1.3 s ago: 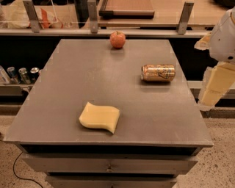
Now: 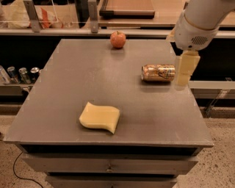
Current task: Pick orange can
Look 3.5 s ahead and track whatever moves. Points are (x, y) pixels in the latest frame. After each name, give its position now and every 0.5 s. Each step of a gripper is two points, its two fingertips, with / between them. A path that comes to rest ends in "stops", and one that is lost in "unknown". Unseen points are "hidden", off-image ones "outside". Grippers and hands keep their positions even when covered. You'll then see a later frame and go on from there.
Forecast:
orange soda can: (158, 73) (158, 73) (158, 73) (158, 73) (158, 73) (159, 72) (161, 65) (163, 61)
robot gripper: (180, 88)/(167, 39) (175, 87)/(167, 49) (170, 87)/(166, 58) (167, 87)/(164, 62) (166, 85)/(163, 66) (166, 80)/(164, 66) (169, 74)/(167, 60) (171, 70)/(169, 55)

